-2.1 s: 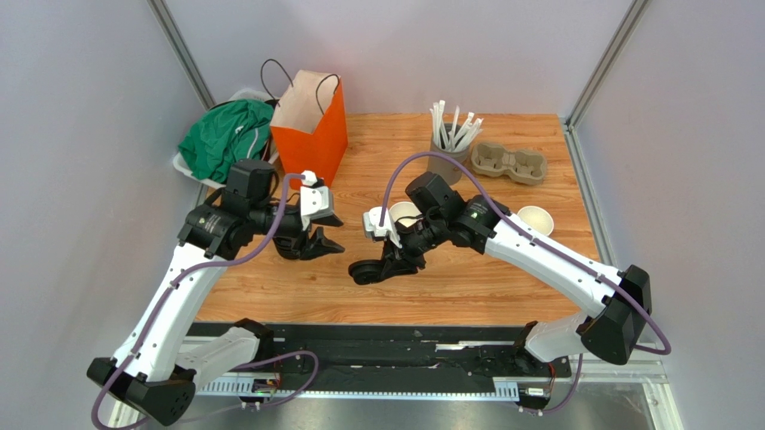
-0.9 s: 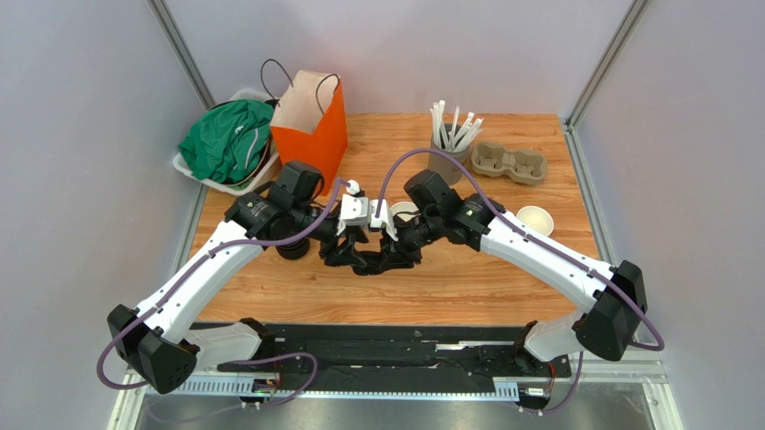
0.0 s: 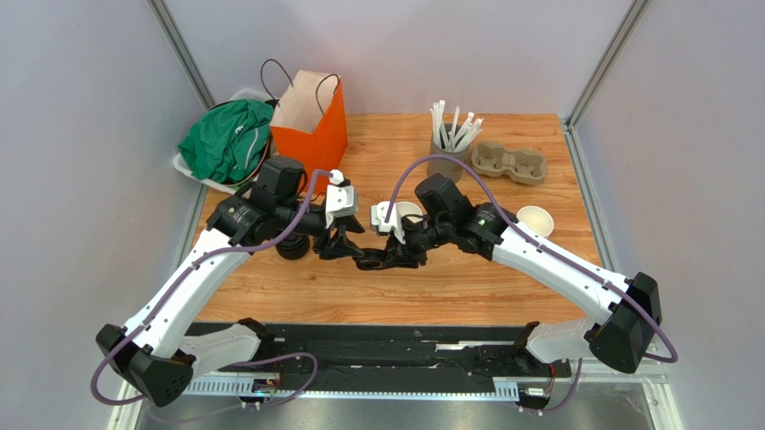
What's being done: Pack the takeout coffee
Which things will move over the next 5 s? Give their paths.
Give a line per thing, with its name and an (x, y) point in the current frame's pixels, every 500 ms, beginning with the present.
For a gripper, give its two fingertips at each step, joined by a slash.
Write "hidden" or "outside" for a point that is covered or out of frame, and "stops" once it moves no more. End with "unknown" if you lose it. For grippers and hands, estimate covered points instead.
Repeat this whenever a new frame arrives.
black cup lid: (373, 259) (373, 256) (373, 257) (372, 256) (369, 256) (367, 257) (367, 254) (368, 231) (366, 208) hidden hidden
robot's left gripper: (364, 232)/(364, 254) (366, 238)/(365, 260) (371, 236)/(371, 257) (373, 245)/(371, 265) (374, 247)/(373, 264) (374, 250)/(373, 263) (374, 253)/(374, 260) (368, 223)/(371, 229) (379, 198)/(383, 200) (384, 201)/(388, 202) (376, 195)/(380, 195)
robot's right gripper: (383, 266)/(383, 259) (385, 263)/(384, 256) (384, 265)/(384, 258) (383, 264)/(382, 257) (380, 262)/(380, 256) (378, 263)/(378, 256) (379, 262)/(378, 253) (401, 231)/(405, 211) (378, 236)/(381, 217) (370, 232)/(374, 213) (364, 227)/(369, 211)

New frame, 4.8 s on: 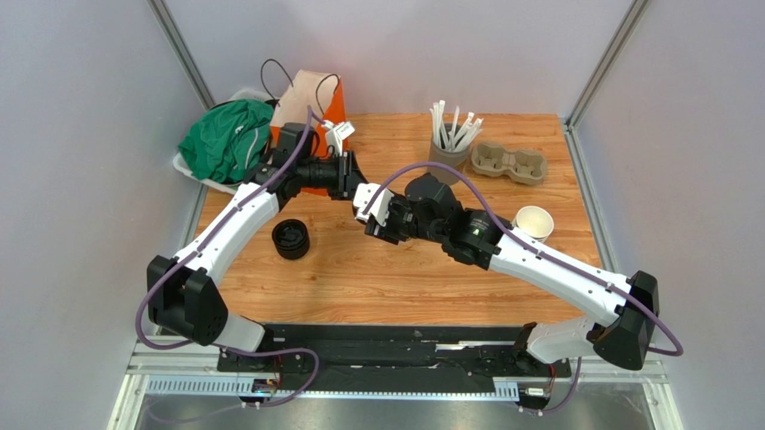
black cup lid: hidden (374, 197) (373, 196) (372, 197) (380, 204) (401, 192) (405, 219) stops
robot's left gripper: (377, 198)/(380, 198) (376, 195)/(380, 195) (376, 194)/(379, 194) (369, 195)/(379, 195) (352, 171)/(365, 174) (304, 159)/(330, 172) (300, 165)/(327, 179) stops
robot's right gripper: (369, 226)/(374, 208) (362, 224)/(366, 213) (365, 216)/(365, 215) (364, 216)/(364, 216) (375, 224)/(375, 224) (403, 199)/(403, 199) (403, 230)/(403, 230) stops

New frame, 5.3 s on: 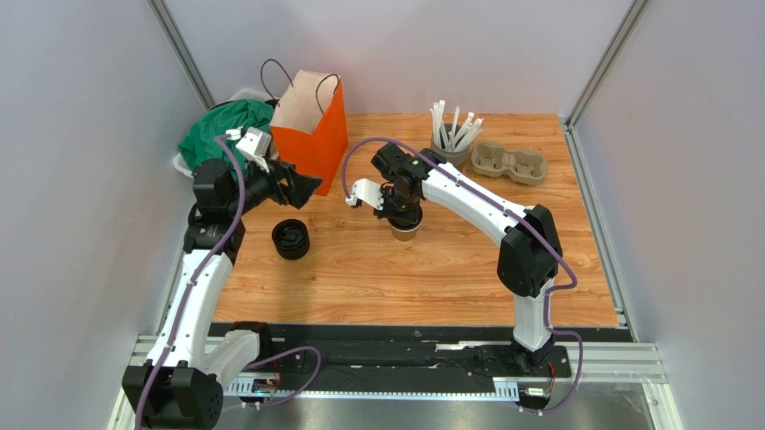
robot's left gripper: (295, 166)/(320, 178) (296, 166)/(321, 178) (296, 166)/(321, 178) (296, 166)/(321, 179) (298, 167)/(322, 180) (340, 169)/(360, 183) (376, 193)/(393, 203) (388, 202)/(406, 211) (394, 205)/(409, 211) stops
robot's right gripper: (404, 224)/(404, 223) (404, 225)/(404, 224) (404, 226)/(404, 225) (403, 228)/(404, 221) (403, 211)/(405, 201) (440, 204)/(448, 193) (443, 209)/(452, 200) (450, 210)/(459, 201) (450, 210)/(459, 202) (444, 212)/(452, 205) (443, 213)/(450, 206)

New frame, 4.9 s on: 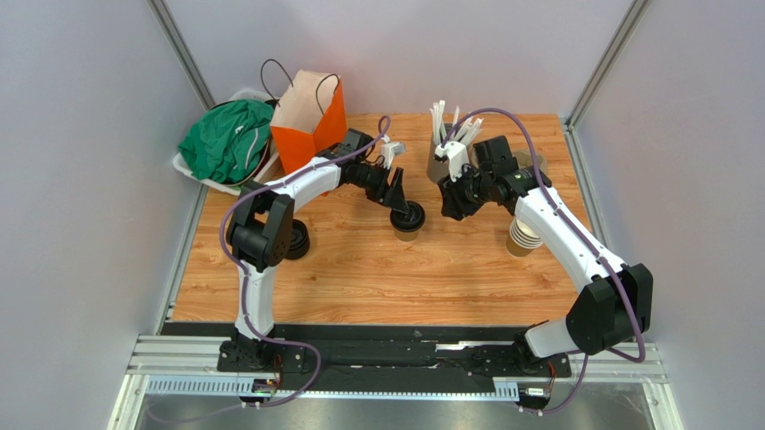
robot's right gripper: (443, 213)/(451, 206) (444, 212)/(452, 205) (442, 212)/(450, 205) (425, 218)/(431, 213) (428, 223)/(433, 221) (422, 220)/(427, 219) (423, 220)/(427, 220) (424, 220)/(427, 220) (424, 220)/(428, 220) (426, 199)/(431, 199) (420, 210)/(425, 209)

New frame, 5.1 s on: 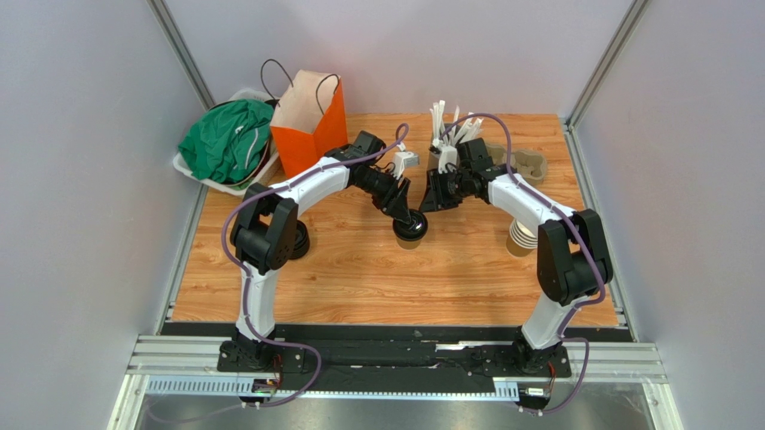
black cup lid: (410, 225) (410, 225) (410, 225) (409, 224) (406, 223) (405, 223) (405, 223) (407, 225) (411, 231) (414, 238) (415, 240)
robot's left gripper: (404, 217)/(410, 223) (404, 217)/(410, 223) (404, 217)/(410, 223) (400, 215)/(410, 224) (392, 205)/(404, 216) (382, 199)/(395, 209) (380, 199)/(393, 208) (380, 198)/(394, 206) (381, 198)/(395, 206) (382, 202)/(395, 210) (392, 215)/(404, 223)
robot's right gripper: (420, 210)/(425, 209) (418, 211)/(424, 210) (417, 212)/(423, 209) (422, 200)/(429, 195) (426, 230)/(434, 224) (412, 240)/(418, 230) (402, 235)/(407, 224) (400, 233)/(401, 231) (407, 238)/(407, 237) (414, 247)/(414, 246) (415, 249)/(415, 248)

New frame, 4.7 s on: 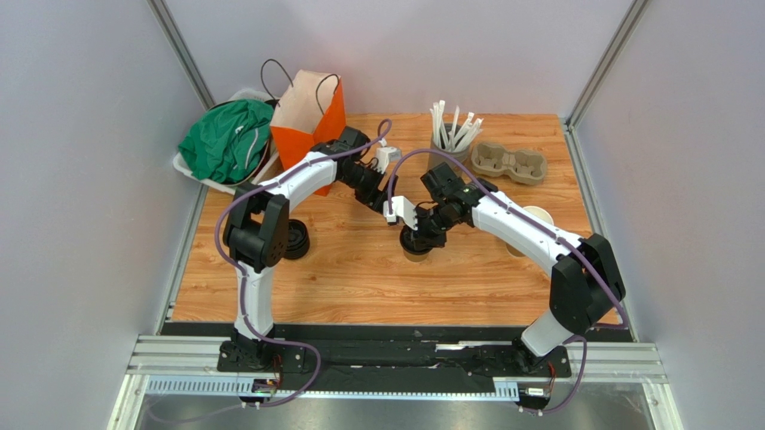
black cup lid: (416, 240) (415, 240) (415, 240) (416, 239) (418, 229) (425, 223) (427, 225) (428, 226) (437, 204) (451, 155) (445, 128)
brown paper cup: (416, 245) (415, 245) (415, 245) (416, 244) (418, 234) (425, 226) (427, 227) (428, 228) (429, 227) hidden hidden
orange paper bag: (311, 133) (311, 133) (311, 133) (311, 133) (311, 133) (311, 133) (311, 133) (311, 133) (324, 135) (344, 141) (337, 136)
robot's left gripper: (384, 210)/(397, 218) (395, 217)/(407, 225) (395, 217)/(407, 227) (396, 206)/(410, 216) (371, 139)/(388, 156) (311, 128)/(340, 141) (309, 121)/(336, 133) (317, 127)/(330, 133) (332, 135)/(335, 137) (345, 160)/(347, 163) (350, 175)/(355, 181)
robot's right gripper: (416, 248)/(416, 248) (415, 248)/(415, 248) (415, 248)/(415, 248) (416, 248)/(416, 248) (420, 241)/(420, 241) (427, 228)/(427, 228) (429, 233)/(429, 233) (429, 234)/(429, 234) (435, 226)/(435, 226) (460, 161)/(460, 160) (444, 136)/(444, 136)

